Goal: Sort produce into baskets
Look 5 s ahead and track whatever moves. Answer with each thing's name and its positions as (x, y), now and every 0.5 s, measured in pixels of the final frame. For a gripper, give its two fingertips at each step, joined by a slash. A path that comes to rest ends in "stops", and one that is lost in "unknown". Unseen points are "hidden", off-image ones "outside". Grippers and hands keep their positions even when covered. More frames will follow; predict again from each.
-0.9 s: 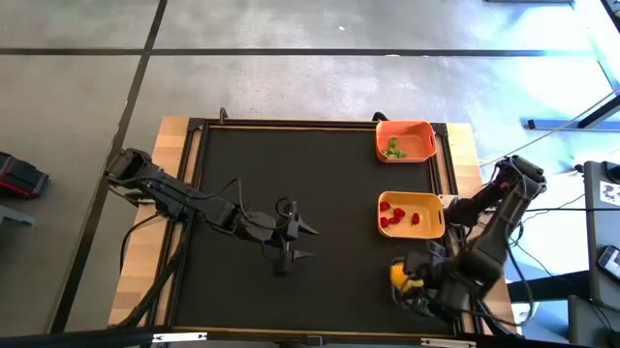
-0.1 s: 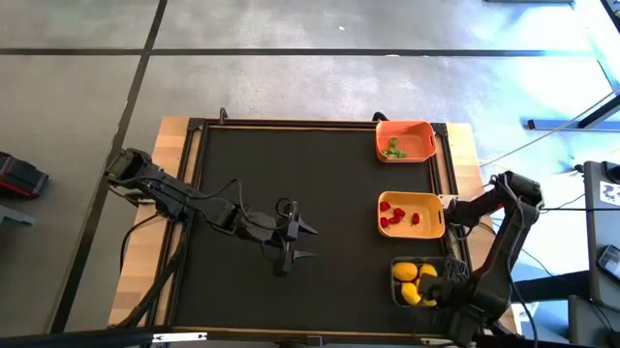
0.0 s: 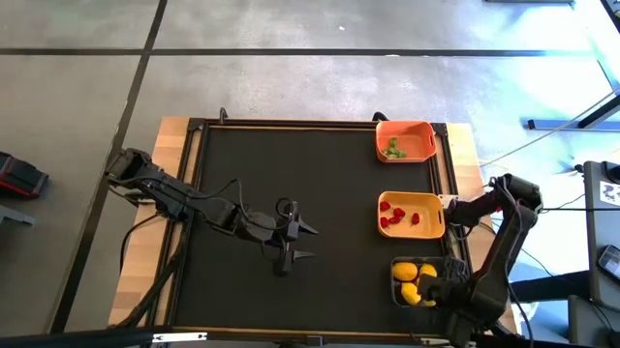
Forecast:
left gripper: (319, 233)/(317, 255) (319, 233)/(317, 255) (319, 232)/(317, 253) (319, 230)/(318, 251) (319, 230)/(318, 249) (318, 232)/(317, 245) (319, 233)/(318, 238) (321, 232)/(320, 234) (305, 219)/(304, 221) (279, 204)/(278, 206) (271, 199)/(270, 201)
right gripper: (419, 295)/(426, 277) (419, 296)/(425, 278) (419, 297)/(425, 280) (421, 299)/(426, 280) (418, 302)/(423, 276) (406, 295)/(411, 267) (396, 271)/(398, 249) (388, 241)/(389, 230) (387, 227)/(387, 222) (389, 223)/(389, 220) (389, 221)/(391, 215)

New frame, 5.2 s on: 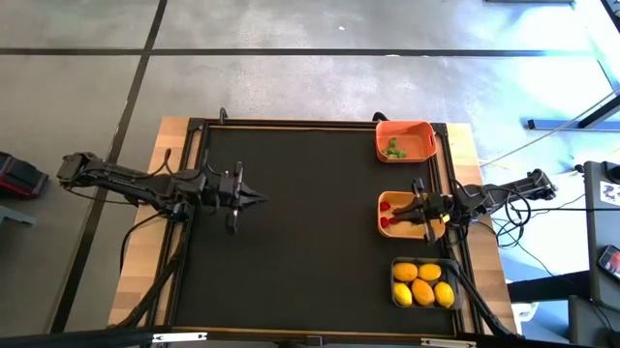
left gripper: (270, 197)/(269, 199) (268, 199)/(267, 201) (256, 200)/(255, 202) (247, 200)/(246, 202) stops
right gripper: (388, 220)/(391, 212) (395, 224)/(395, 218) (391, 215)/(392, 210) (394, 225)/(394, 222) stops

